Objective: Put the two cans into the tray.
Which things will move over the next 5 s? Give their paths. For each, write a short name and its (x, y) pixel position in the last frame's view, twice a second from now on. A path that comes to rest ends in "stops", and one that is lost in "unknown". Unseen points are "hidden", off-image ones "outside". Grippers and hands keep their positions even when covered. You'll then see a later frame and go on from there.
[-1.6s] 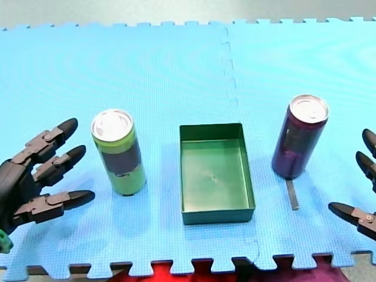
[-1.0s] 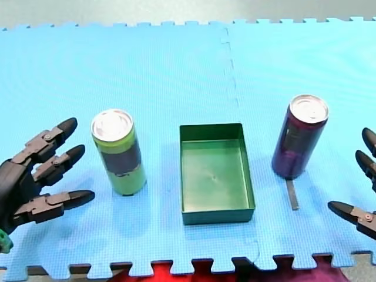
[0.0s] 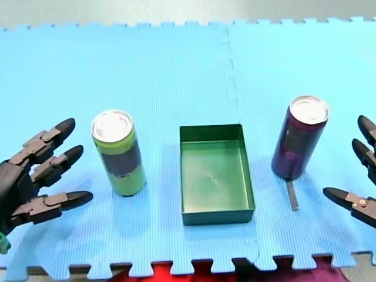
robot's left hand: (83, 172) (81, 170) (78, 169) (77, 169) (74, 169) (70, 170) (68, 170) (69, 167) stops
robot's right hand: (336, 166) (331, 153) (329, 152) (320, 151) (314, 150) (308, 150) (303, 146) (298, 143) (293, 140) (287, 137) (283, 134)

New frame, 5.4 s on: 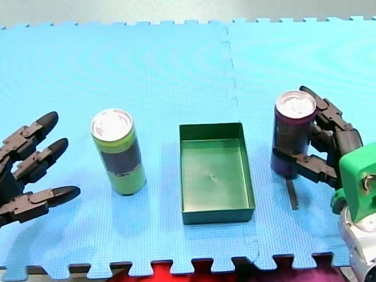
purple can: (293, 134) (295, 130) (297, 130) (293, 114) (291, 88) (279, 84) (262, 83) (251, 86) (237, 91) (227, 95) (223, 99)
robot's left hand: (68, 167) (68, 167) (66, 166) (66, 167) (70, 165) (74, 166) (76, 166) (76, 168) (74, 169) (72, 171) (71, 171)
robot's right hand: (279, 132) (281, 128) (283, 128) (276, 113) (273, 86) (265, 83) (248, 83) (232, 87) (216, 90) (208, 95) (204, 98)

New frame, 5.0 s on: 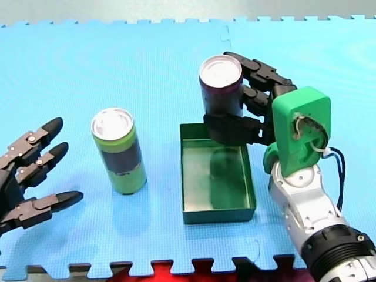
purple can: (223, 99) (220, 103) (217, 109) (215, 110) (212, 109) (212, 112) (217, 121) (221, 132) (223, 137) (226, 140) (229, 142)
robot's left hand: (71, 171) (71, 172) (70, 172) (70, 171) (70, 171) (66, 172) (64, 173) (62, 174) (62, 174) (61, 176) (58, 176)
robot's right hand: (204, 98) (202, 102) (198, 108) (196, 109) (193, 108) (193, 111) (198, 120) (202, 130) (203, 136) (204, 139) (207, 141)

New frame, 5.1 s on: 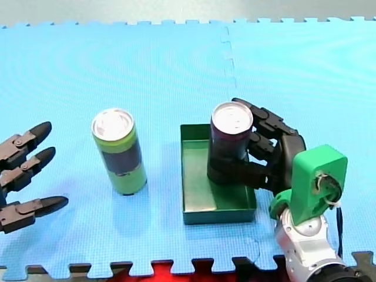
purple can: (229, 142) (220, 140) (210, 138) (209, 139) (210, 140) (215, 141) stops
robot's left hand: (58, 176) (58, 174) (57, 173) (56, 172) (55, 172) (50, 172) (49, 171) (48, 170) (48, 171) (48, 172) (47, 174)
robot's right hand: (207, 141) (196, 142) (197, 136) (201, 134) (203, 136) (213, 139) (222, 147) (227, 148) (235, 153) (252, 149) (284, 141)

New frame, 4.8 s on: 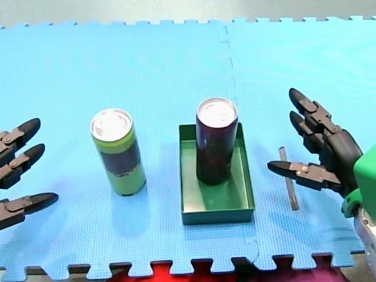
robot's left hand: (48, 173) (47, 174) (50, 174) (66, 169) (97, 167) (101, 168) (104, 170) (109, 171) (116, 165) (123, 160) (128, 158)
robot's right hand: (280, 139) (301, 155) (328, 164) (326, 164) (327, 162) (327, 157) (328, 157) (329, 157) (329, 158) (331, 159) (334, 159)

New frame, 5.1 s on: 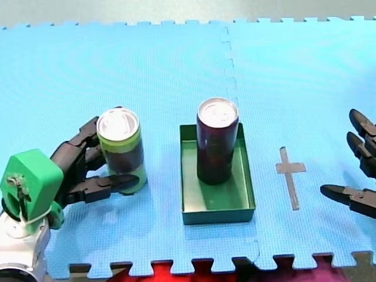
green can: (123, 150) (126, 149) (121, 143) (114, 136) (120, 130) (130, 130) (140, 132) (134, 120) (139, 114) (173, 123) (194, 132)
robot's left hand: (129, 158) (134, 155) (135, 143) (129, 139) (136, 132) (146, 134) (155, 137) (156, 123) (161, 118) (195, 127) (216, 140)
robot's right hand: (334, 159) (335, 159) (338, 158) (339, 156) (335, 158) (330, 159) (325, 162) (326, 165) (325, 167) (324, 164) (324, 163)

